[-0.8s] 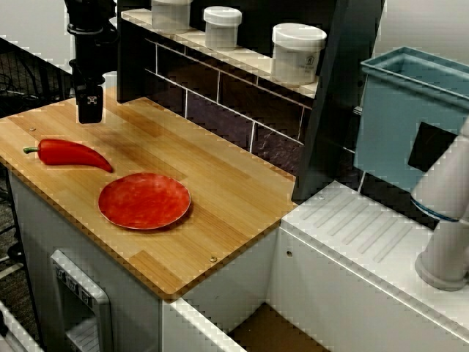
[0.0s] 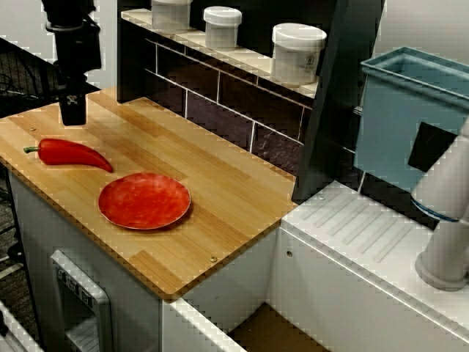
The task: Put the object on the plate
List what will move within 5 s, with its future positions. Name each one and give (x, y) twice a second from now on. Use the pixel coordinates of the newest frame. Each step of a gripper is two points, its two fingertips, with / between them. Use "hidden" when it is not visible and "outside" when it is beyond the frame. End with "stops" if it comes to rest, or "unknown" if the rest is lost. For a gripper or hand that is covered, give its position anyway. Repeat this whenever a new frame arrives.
red chili pepper: (70, 154) (70, 154) (70, 154) (70, 154) (70, 155) (69, 139) (75, 107) (118, 150) (141, 179) (138, 198) (138, 198)
black robot gripper: (73, 124)/(83, 111) (66, 130)/(75, 117) (61, 153)/(71, 137) (67, 163)/(75, 144) (69, 169)/(76, 152) (68, 152)/(75, 137) (74, 120)/(81, 107) (116, 164)/(123, 149) (140, 194)/(147, 177) (132, 204)/(140, 184) (123, 170)/(132, 153)

